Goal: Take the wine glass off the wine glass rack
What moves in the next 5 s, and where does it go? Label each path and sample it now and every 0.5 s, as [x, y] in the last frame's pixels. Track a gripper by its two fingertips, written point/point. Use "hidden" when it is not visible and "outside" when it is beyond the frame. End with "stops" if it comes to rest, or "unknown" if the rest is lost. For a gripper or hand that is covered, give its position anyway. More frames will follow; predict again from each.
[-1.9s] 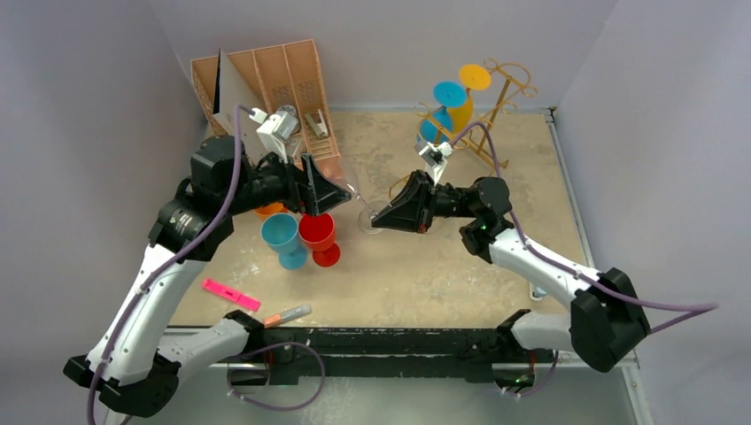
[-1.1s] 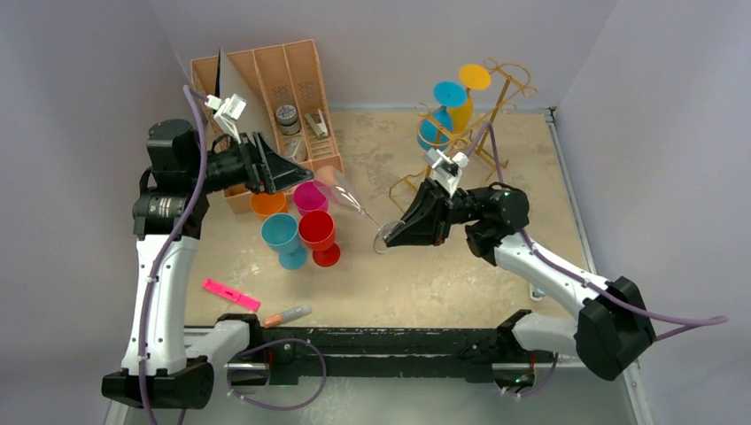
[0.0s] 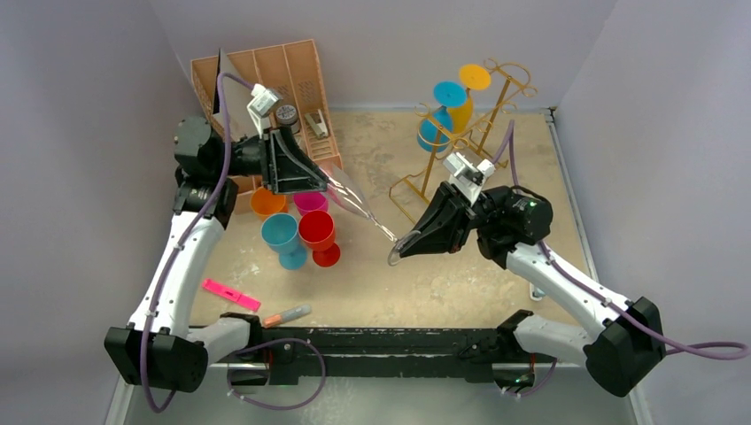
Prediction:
clear wine glass: [351, 202] [352, 208] [351, 219] [350, 227] [350, 227] [349, 228] [349, 225] [349, 218] [346, 206] [342, 196] [339, 192]
robot's left gripper: [330, 177]/[326, 183] [331, 181]/[328, 186] [327, 199]/[323, 205] [323, 213]/[321, 216] [324, 211]/[322, 214] [321, 213]/[319, 217] [325, 210]/[323, 214] [327, 205]/[326, 209] [326, 196]/[327, 198] [324, 187]/[326, 188] [340, 182]/[343, 183]
robot's right gripper: [399, 249]/[398, 249] [401, 255]/[401, 254] [407, 265]/[406, 264] [408, 269]/[407, 268] [410, 270]/[395, 248] [410, 270]/[393, 244] [409, 271]/[400, 240] [405, 263]/[402, 233] [404, 251]/[407, 222] [414, 235]/[426, 207] [428, 211]/[457, 187]

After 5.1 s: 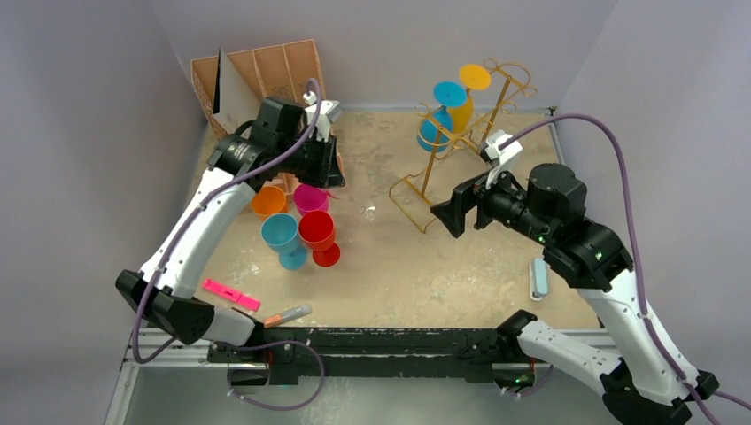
robot's left gripper: [340, 180]/[344, 182] [350, 178]/[354, 179] [351, 181]/[355, 182] [353, 181]/[357, 182] [355, 174]/[358, 176] [354, 180]/[357, 181] [349, 177]/[362, 181] [343, 159]/[369, 166] [315, 158]/[350, 167] [296, 180]/[334, 187] [295, 189]/[332, 194]
robot's right gripper: [432, 206]/[462, 183] [449, 216]/[483, 194] [466, 213]/[505, 194] [476, 211]/[517, 194] [476, 211]/[517, 193] [475, 210]/[516, 193] [471, 208]/[511, 193] [465, 177]/[505, 172] [453, 137]/[488, 138] [451, 106]/[476, 111] [459, 88]/[475, 96]

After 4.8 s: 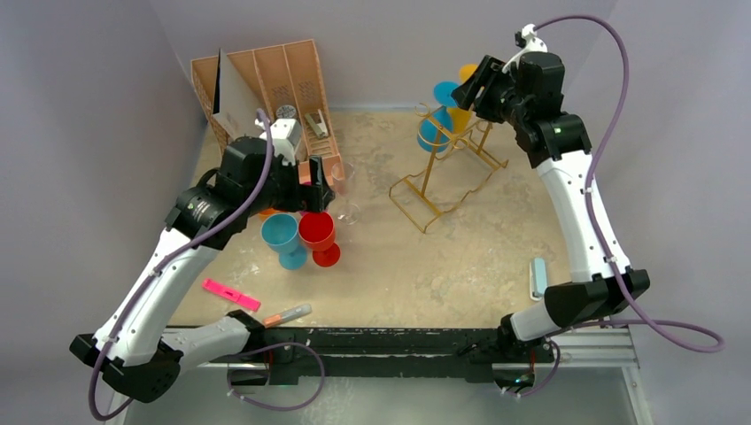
robot's right gripper: [455, 92]/[475, 99] [458, 91]/[473, 100] [458, 90]/[470, 98] [459, 89]/[465, 96] [456, 92]/[461, 98] [459, 92]/[460, 93] [455, 92]/[455, 92] [459, 88]/[459, 88] stops

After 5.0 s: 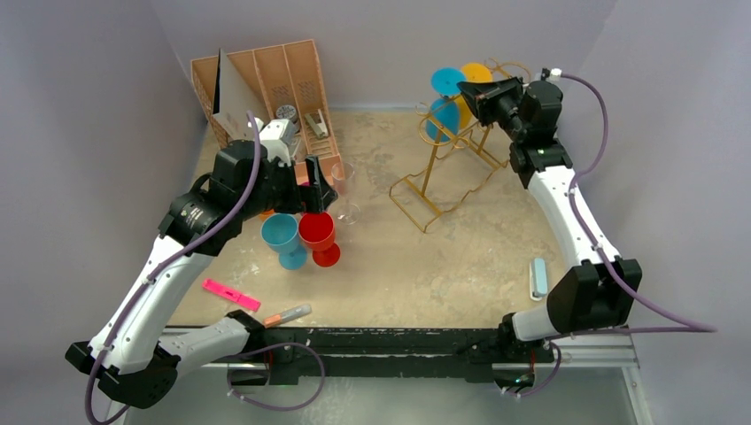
blue wine glass: [445, 107] [440, 103] [438, 99] [428, 94] [418, 89] [391, 86] [371, 120] [366, 169] [370, 187] stops
robot's left gripper: [298, 191]/[335, 193] [299, 191]/[335, 194] [300, 191]/[336, 194] [300, 191]/[336, 194] [299, 191]/[336, 194] [298, 187]/[334, 191] [303, 175]/[335, 184] [334, 173]/[352, 188] [365, 193]/[368, 196] [370, 203]/[372, 206] [367, 207]/[367, 208]
robot's right gripper: [461, 85]/[461, 85] [455, 81]/[455, 81] [449, 77]/[449, 77] [448, 79]/[448, 79] [434, 68]/[434, 68] [406, 68]/[406, 68] [388, 110]/[388, 110] [380, 169]/[380, 169] [384, 193]/[384, 193] [382, 190]/[382, 190] [381, 196]/[382, 188]

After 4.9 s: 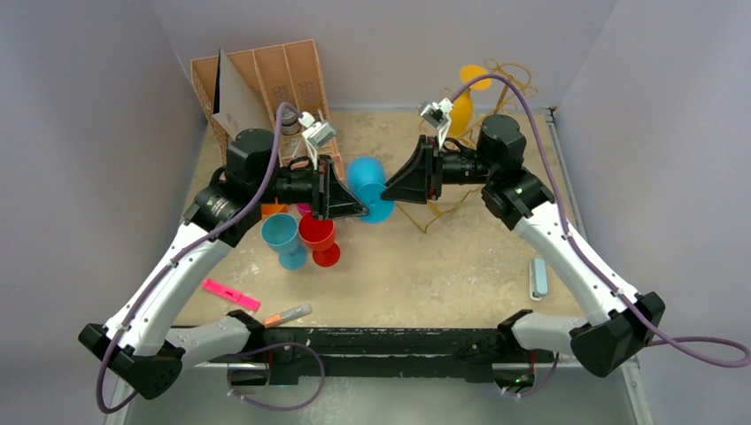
blue wine glass: [370, 188] [366, 182] [366, 182] [365, 182] [361, 186] [368, 194] [374, 207] [376, 225] [377, 234] stops
robot's left gripper: [368, 208]/[369, 209] [362, 203]/[362, 204] [364, 202]/[364, 203] [364, 202]/[364, 203] [360, 203]/[365, 211] [339, 195]/[353, 210] [322, 191]/[342, 204] [341, 191]/[363, 202] [366, 204]/[378, 216] [375, 216]/[381, 222] [379, 222]/[379, 223]
robot's right gripper: [382, 193]/[382, 187] [384, 212]/[383, 199] [371, 211]/[371, 209] [368, 211]/[368, 211] [368, 222]/[368, 221] [378, 237]/[378, 237] [394, 255]/[394, 255] [401, 266]/[401, 266] stops

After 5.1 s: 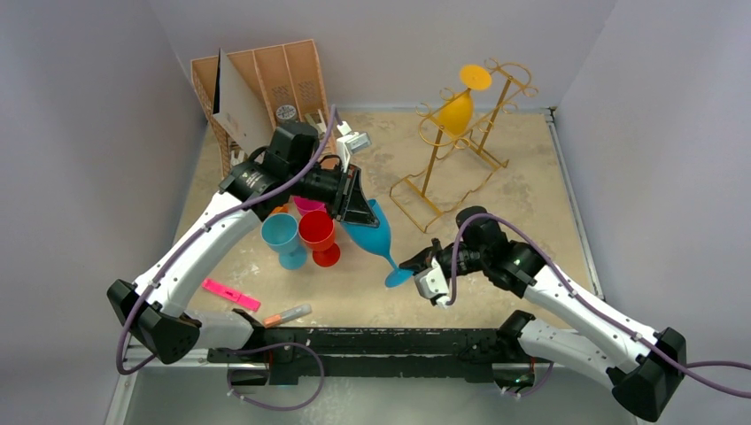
blue wine glass: [373, 236] [373, 235] [372, 232] [367, 221] [360, 222] [354, 217] [355, 220] [351, 221] stops
robot's left gripper: [379, 222]/[379, 223] [380, 224]/[381, 224] [379, 220]/[380, 221] [377, 210]/[378, 211] [376, 214]/[377, 214] [367, 213]/[368, 214] [369, 216]/[370, 217] [366, 217]/[370, 219] [365, 211]/[379, 217] [362, 203]/[380, 210] [344, 193]/[373, 205]
robot's right gripper: [400, 268]/[400, 267] [401, 270]/[399, 265] [405, 270]/[402, 258] [406, 258]/[407, 239] [418, 217]/[445, 192] [429, 213]/[463, 195] [440, 202]/[478, 190] [449, 200]/[488, 190] [452, 203]/[492, 194] [457, 187]/[499, 177] [472, 115]/[518, 109]

